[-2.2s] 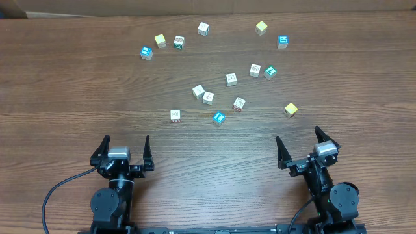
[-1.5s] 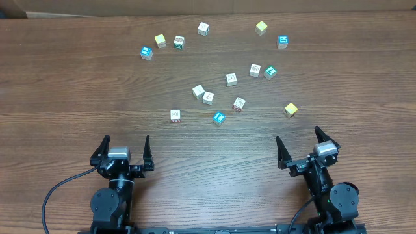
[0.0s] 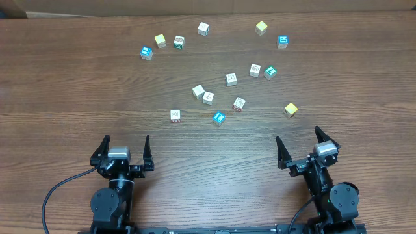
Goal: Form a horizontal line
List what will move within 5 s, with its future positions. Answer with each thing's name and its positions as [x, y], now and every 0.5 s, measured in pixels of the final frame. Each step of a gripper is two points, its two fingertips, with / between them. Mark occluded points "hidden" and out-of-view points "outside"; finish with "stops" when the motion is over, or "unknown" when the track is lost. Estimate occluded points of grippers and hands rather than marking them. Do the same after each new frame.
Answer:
robot's left gripper: [110, 137]/[145, 137] [110, 137]/[145, 137] [110, 137]/[145, 137] [110, 137]/[145, 137] [110, 136]/[146, 137] [103, 128]/[143, 131] [103, 95]/[146, 102] [120, 68]/[158, 72] [149, 68]/[149, 68] [174, 88]/[174, 88] [189, 92]/[199, 91]

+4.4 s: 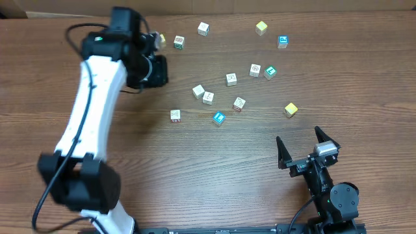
robot's left gripper: [167, 82]/[168, 82] [187, 93]/[198, 91] [186, 87]/[199, 85] [189, 87]/[205, 83] [188, 86]/[203, 82] [189, 86]/[204, 83] [191, 91]/[203, 88] [193, 92]/[205, 89] [195, 91]/[204, 88] [190, 78]/[198, 76] [147, 92]/[173, 86]

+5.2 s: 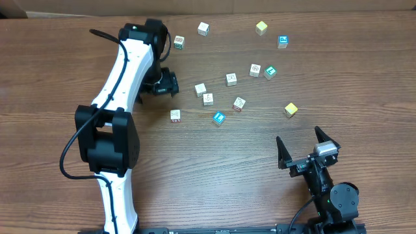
white letter block with red side: [175, 116] [175, 116] [176, 116] [177, 116] [172, 112] [154, 104] [133, 108] [130, 109] [130, 109] [129, 109] [124, 108]
robot's left gripper: [143, 103]/[171, 97] [160, 121]/[183, 119] [170, 122]/[183, 121] [169, 120]/[182, 119] [171, 118]/[180, 117] [151, 106]/[159, 105] [100, 106]/[111, 105] [97, 109]/[115, 104] [113, 101]/[133, 99] [124, 106]/[134, 106] [118, 108]/[131, 107]

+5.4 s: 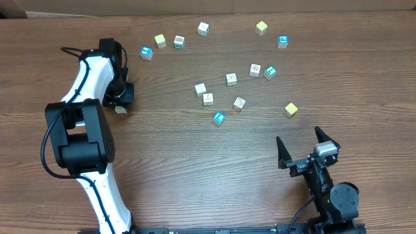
white letter block with red side: [121, 108] [114, 96] [108, 99] [107, 100] [109, 99] [109, 99] hidden hidden [109, 99] stops
robot's left gripper: [117, 107]/[125, 107] [111, 94]/[118, 95] [101, 100]/[109, 100] [104, 99]/[111, 100] [105, 99]/[117, 99] [100, 96]/[121, 96] [113, 53]/[136, 49] [173, 69]/[198, 62] [222, 91]/[247, 89] [226, 90]/[248, 92] [222, 89]/[239, 90]

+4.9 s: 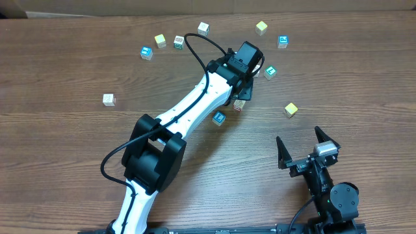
robot's left gripper: [224, 88]/[242, 90] [216, 90]/[238, 90] [226, 92]/[248, 96] [229, 88]/[252, 93] [194, 29]/[219, 29] [147, 11]/[172, 12] [155, 38]/[179, 43] [152, 36]/[173, 39] [151, 38]/[171, 36] [155, 41]/[169, 38] [157, 41]/[168, 39]

